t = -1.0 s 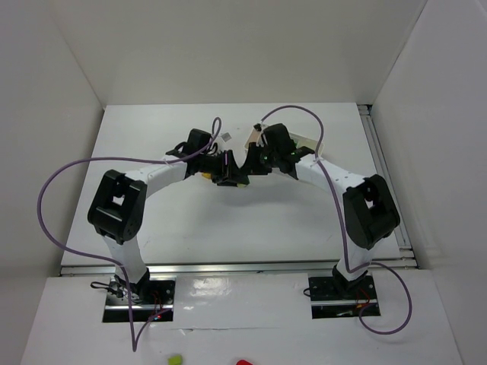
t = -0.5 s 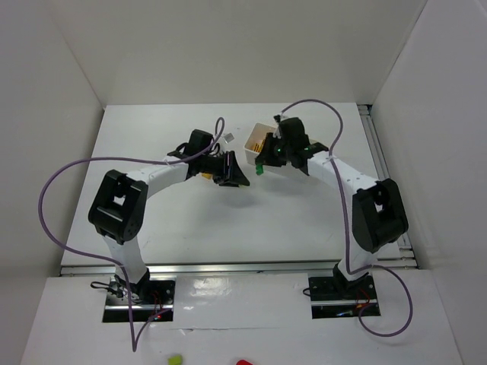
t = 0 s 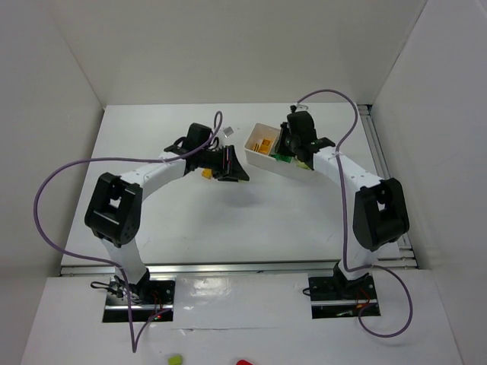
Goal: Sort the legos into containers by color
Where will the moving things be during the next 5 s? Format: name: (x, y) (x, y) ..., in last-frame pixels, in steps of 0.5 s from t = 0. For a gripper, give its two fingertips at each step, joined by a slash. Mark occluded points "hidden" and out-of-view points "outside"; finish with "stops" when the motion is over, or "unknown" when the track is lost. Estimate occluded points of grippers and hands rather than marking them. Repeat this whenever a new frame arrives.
lime green lego brick: (242, 179) hidden hidden hidden (303, 161) stops
orange lego brick: (207, 173) (207, 173) (207, 173) hidden hidden hidden (207, 173) (219, 157) (232, 140) hidden (265, 144)
robot's left gripper: (242, 180)/(248, 178) (256, 160)/(261, 159) (286, 154)/(291, 153) (304, 152)/(308, 150) (303, 151)/(316, 146) (214, 141)/(236, 141) (200, 170)/(221, 174) (205, 172)/(210, 173) (234, 137)/(240, 137) (253, 138)/(271, 139) (235, 118)/(256, 120)
robot's right gripper: (278, 147)/(281, 148) (276, 134)/(292, 137) (334, 125)/(349, 132) (348, 135)/(365, 145) (344, 137)/(362, 147) (337, 148)/(354, 157) (335, 146)/(351, 155) (332, 147)/(348, 156) (331, 147)/(347, 156) (332, 146)/(348, 155) (348, 145)/(371, 161)

